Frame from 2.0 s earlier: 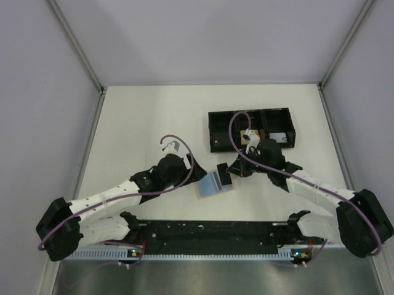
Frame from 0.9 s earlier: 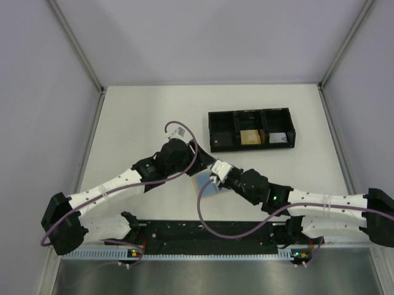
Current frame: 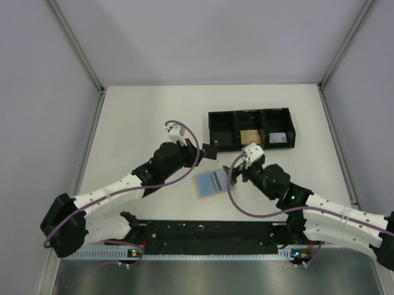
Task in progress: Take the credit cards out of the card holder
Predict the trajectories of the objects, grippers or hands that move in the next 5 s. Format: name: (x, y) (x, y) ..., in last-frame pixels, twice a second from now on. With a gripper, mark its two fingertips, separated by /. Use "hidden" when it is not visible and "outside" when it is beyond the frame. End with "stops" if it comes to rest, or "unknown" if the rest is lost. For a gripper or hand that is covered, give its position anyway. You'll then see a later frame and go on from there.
black credit card: (210, 151) hidden hidden hidden (222, 140) stops
robot's left gripper: (204, 152)/(204, 152) (216, 127)/(216, 127) (224, 129)/(224, 129) (218, 134)/(231, 130) (196, 134)/(214, 129) (195, 169)/(210, 166) (197, 179)/(208, 177) (198, 181)/(205, 180) stops
robot's right gripper: (224, 165)/(243, 151) (238, 161)/(259, 153) (244, 158)/(266, 153) (245, 158)/(267, 153) (237, 160)/(258, 153) (222, 175)/(240, 169) (218, 175)/(230, 172) (218, 176)/(226, 175) (218, 178)/(224, 177) (221, 177)/(229, 175) (219, 179)/(224, 178)

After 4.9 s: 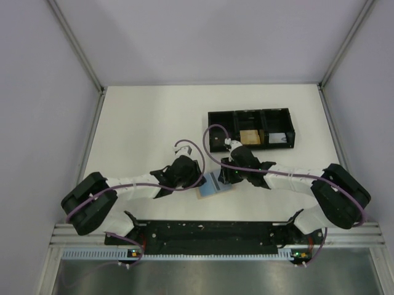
robot's left gripper: (198, 181)/(205, 180) (199, 182)/(206, 181) (196, 181)/(203, 180) (182, 182)/(190, 179) (187, 182)/(195, 180) (193, 184)/(200, 183) (196, 183)/(199, 183) (197, 183)/(198, 183) (188, 184)/(200, 182) (188, 187)/(199, 186) (193, 186)/(197, 186)
robot's right gripper: (219, 179)/(225, 177) (215, 180)/(219, 179) (207, 179)/(210, 178) (196, 183)/(200, 181) (207, 172)/(215, 170) (213, 176)/(221, 174) (213, 178)/(220, 176) (209, 181)/(215, 179) (210, 179)/(216, 178) (214, 182)/(221, 181) (219, 180)/(226, 179)

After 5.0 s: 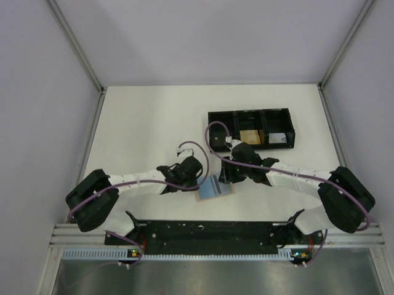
tan card holder with blue sleeves: (215, 187) (215, 187) (216, 187) (216, 188) (215, 188) (222, 190) stops
robot's left gripper: (193, 186)/(197, 186) (194, 186)/(196, 186) (194, 187)/(196, 186) (195, 187)/(197, 187) (196, 187)/(196, 187) (201, 188)/(201, 188) (195, 190)/(204, 189) (196, 191)/(208, 190) (203, 189)/(209, 189) stops
robot's right gripper: (219, 180)/(226, 178) (221, 182)/(227, 180) (219, 182)/(225, 181) (220, 181)/(228, 180) (215, 181)/(222, 180) (209, 184)/(213, 183) (219, 182)/(225, 181) (227, 186)/(234, 185) (231, 191)/(240, 190) (233, 195)/(241, 195) (233, 196)/(241, 196)

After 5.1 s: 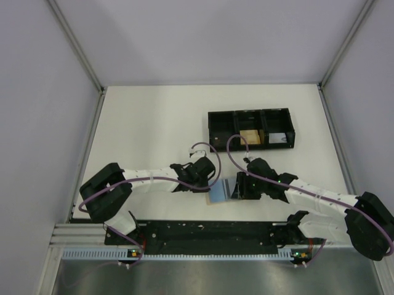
robot's left gripper: (205, 189)/(208, 189) (205, 189)/(207, 189) (205, 190)/(207, 189) (203, 191)/(207, 191) (191, 192)/(198, 191) (211, 188)/(214, 188) (215, 191)/(215, 191) (215, 191)/(215, 191) (214, 192)/(214, 192) (211, 191)/(214, 190) (217, 187)/(219, 186)
robot's right gripper: (233, 197)/(241, 197) (230, 197)/(237, 197) (228, 196)/(233, 196) (215, 191)/(221, 191) (214, 187)/(220, 186) (220, 184)/(225, 184) (221, 188)/(224, 189) (224, 188)/(224, 188) (228, 185)/(228, 185) stops

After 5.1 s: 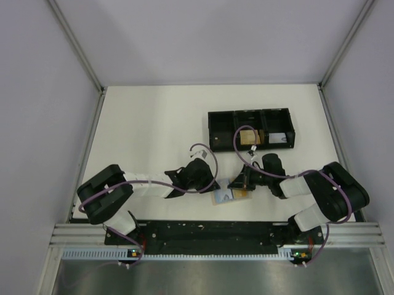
robot's left gripper: (219, 187)/(219, 187) (217, 188)/(217, 188) (217, 188)/(217, 188) (218, 188)/(218, 188) (216, 188)/(218, 188) (220, 181)/(227, 179) (223, 183)/(227, 182) (226, 183)/(227, 183) (225, 184)/(225, 184) stops
robot's right gripper: (228, 186)/(228, 186) (228, 185)/(228, 185) (229, 186)/(229, 186) (232, 186)/(232, 186) (235, 186)/(235, 186) (235, 186)/(235, 186) (235, 187)/(235, 187) (235, 187)/(235, 187) (236, 190)/(237, 191) (236, 194)/(238, 195) (236, 195)/(236, 195)

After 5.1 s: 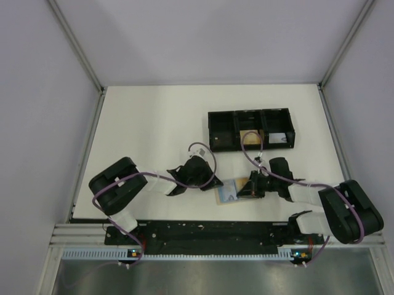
robot's left gripper: (222, 183)/(222, 183) (217, 187)/(219, 186) (222, 194)/(223, 194) (223, 196)/(223, 196) (223, 196)/(223, 196) (223, 193)/(225, 193) (229, 190)/(229, 190) (226, 192)/(226, 192) stops
robot's right gripper: (237, 194)/(237, 194) (238, 194)/(238, 194) (236, 194)/(238, 195) (235, 194)/(235, 194) (239, 193)/(239, 193) (240, 193)/(240, 193) (240, 193)/(240, 193) (240, 192)/(240, 192) (243, 189)/(244, 189) (237, 183)/(239, 184) (236, 183)/(236, 183)

